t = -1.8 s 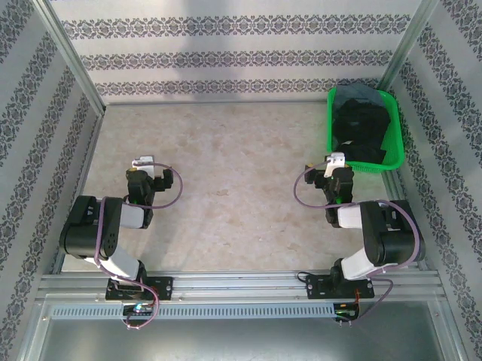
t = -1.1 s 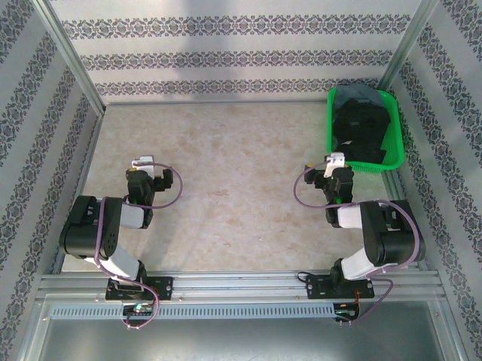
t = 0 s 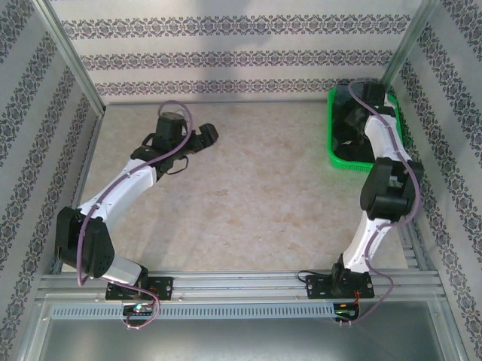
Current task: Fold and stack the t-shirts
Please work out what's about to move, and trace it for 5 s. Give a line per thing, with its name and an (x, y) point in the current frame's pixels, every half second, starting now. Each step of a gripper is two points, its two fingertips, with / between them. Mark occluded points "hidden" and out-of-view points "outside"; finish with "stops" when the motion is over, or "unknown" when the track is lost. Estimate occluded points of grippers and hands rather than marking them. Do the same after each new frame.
black t-shirt: (360, 132) (360, 132) (355, 123) (350, 113) (335, 112) (278, 146) (222, 180) (199, 193) (199, 193) (199, 191) (201, 189)
robot's left gripper: (174, 137)/(200, 129) (180, 147)/(201, 141) (180, 147)/(200, 141) (176, 150)/(192, 145) (172, 153)/(188, 148) (130, 164)/(150, 154) (108, 195)/(127, 182) (121, 210)/(134, 196) (128, 197)/(138, 188) (132, 193)/(132, 193) (122, 191)/(130, 185)
robot's right gripper: (357, 121)/(375, 135) (350, 133)/(364, 142) (351, 148)/(360, 156) (361, 119)/(361, 119) (340, 40)/(341, 41) (179, 104)/(197, 103) (234, 163)/(251, 165) (266, 210)/(283, 213) (269, 220)/(286, 225) (279, 213)/(279, 213) (286, 194)/(291, 196)

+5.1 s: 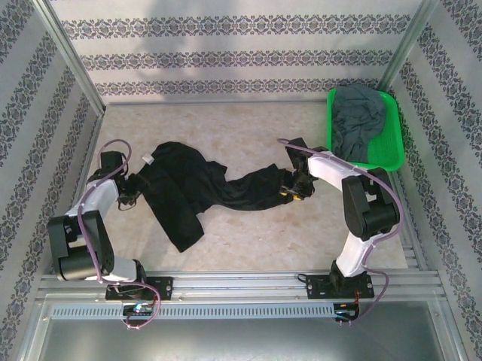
black t-shirt: (202, 189) (201, 189) (197, 190) (196, 192) (205, 191) (214, 189) (219, 188) (222, 187) (218, 183) (213, 180) (211, 166)
robot's left gripper: (122, 196)/(132, 190) (141, 208)/(147, 204) (119, 197)/(119, 197) (111, 205)/(111, 205) (111, 206)/(112, 206) (109, 203)/(109, 203) (107, 200)/(107, 200) (112, 197)/(112, 197) (114, 196)/(115, 196) (121, 195)/(121, 195) (100, 148)/(100, 148)
robot's right gripper: (285, 194)/(294, 197) (289, 197)/(298, 200) (288, 193)/(297, 197) (281, 187)/(288, 190) (290, 171)/(290, 171) (303, 154)/(304, 154) (312, 109)/(312, 109) (294, 153)/(305, 160) (291, 219)/(305, 224) (291, 214)/(292, 214) (310, 115)/(310, 115)

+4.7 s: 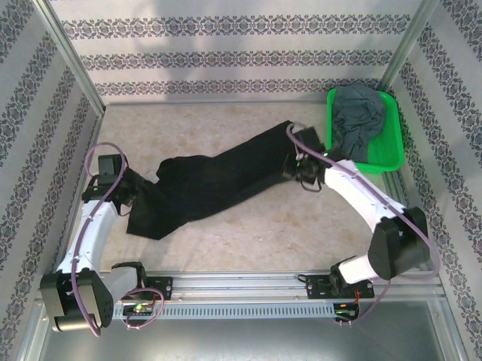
black t-shirt: (212, 178) (211, 158) (215, 147) (225, 165) (232, 189) (232, 189) (232, 189) (232, 189) (230, 179) stops
robot's left gripper: (121, 184)/(121, 184) (76, 144)/(76, 144) (20, 118)/(20, 118) (110, 117)/(123, 99) (135, 171)/(144, 161) (159, 167)/(167, 160) (161, 168)/(169, 162) (167, 168)/(167, 168) (163, 132)/(163, 132) (160, 148)/(165, 144) (162, 148)/(168, 144)
robot's right gripper: (289, 172)/(289, 172) (326, 104)/(326, 104) (360, 83)/(361, 83) (307, 84)/(321, 94) (292, 162)/(304, 169) (301, 191)/(312, 198) (302, 192)/(312, 199) (299, 185)/(309, 191) (299, 185)/(310, 192) (295, 190)/(306, 197) (295, 191)/(305, 198)

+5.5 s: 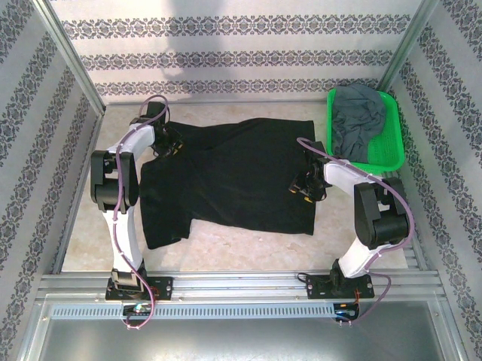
robot's left gripper: (164, 148)/(167, 146) (163, 145)/(166, 143) (165, 142)/(165, 142) (163, 125)/(164, 125) (160, 89)/(160, 89) (147, 103)/(158, 87) (135, 190)/(144, 182) (126, 193)/(137, 184) (119, 202)/(130, 192) (133, 209)/(144, 198) (140, 201)/(150, 191)
robot's right gripper: (295, 191)/(305, 198) (295, 191)/(305, 197) (287, 173)/(296, 181) (283, 159)/(291, 168) (284, 157)/(292, 166) (288, 172)/(297, 181) (303, 215)/(312, 223) (311, 215)/(316, 221) (324, 207)/(329, 214) (294, 210)/(300, 216) (313, 213)/(319, 220)

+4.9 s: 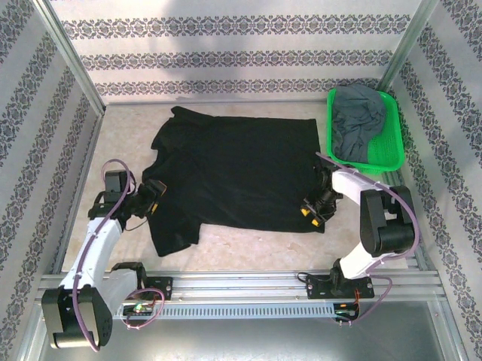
black t-shirt: (232, 174) (237, 175) (237, 175) (236, 177) (235, 178) (234, 181) (236, 185) (236, 172) stops
robot's left gripper: (142, 201)/(151, 190) (144, 231)/(152, 223) (152, 251)/(162, 244) (158, 253)/(159, 253) (150, 246)/(150, 246) (133, 243)/(133, 243) (143, 209)/(143, 209) (149, 161)/(149, 160) (148, 151)/(148, 151) (137, 154)/(150, 143) (127, 203)/(138, 193)
robot's right gripper: (307, 215)/(314, 222) (313, 198)/(320, 204) (319, 214)/(327, 221) (327, 219)/(335, 227) (331, 223)/(333, 225) (327, 229)/(327, 229) (327, 231)/(327, 231) (326, 197)/(326, 197) (325, 187)/(325, 187) (319, 174)/(328, 183) (318, 200)/(329, 211)

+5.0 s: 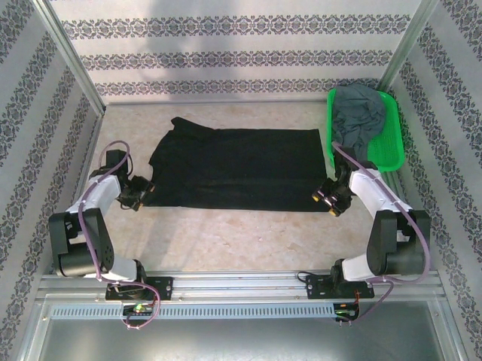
black t-shirt: (237, 168) (221, 167) (205, 165) (185, 163) (206, 177) stops
robot's left gripper: (126, 203)/(138, 193) (129, 207)/(138, 200) (128, 201)/(128, 201) (89, 212)/(89, 212) (100, 230)/(101, 230) (98, 238)/(104, 224) (135, 204)/(144, 190) (149, 208)/(156, 197) (152, 194)/(152, 194) (167, 172)/(167, 172) (154, 172)/(167, 168)
robot's right gripper: (318, 200)/(330, 210) (317, 209)/(328, 218) (316, 200)/(317, 201) (268, 180)/(268, 180) (297, 199)/(297, 200) (298, 195)/(309, 199) (256, 181)/(269, 187) (247, 177)/(258, 184) (247, 177)/(258, 184) (251, 175)/(261, 182) (253, 176)/(263, 184)

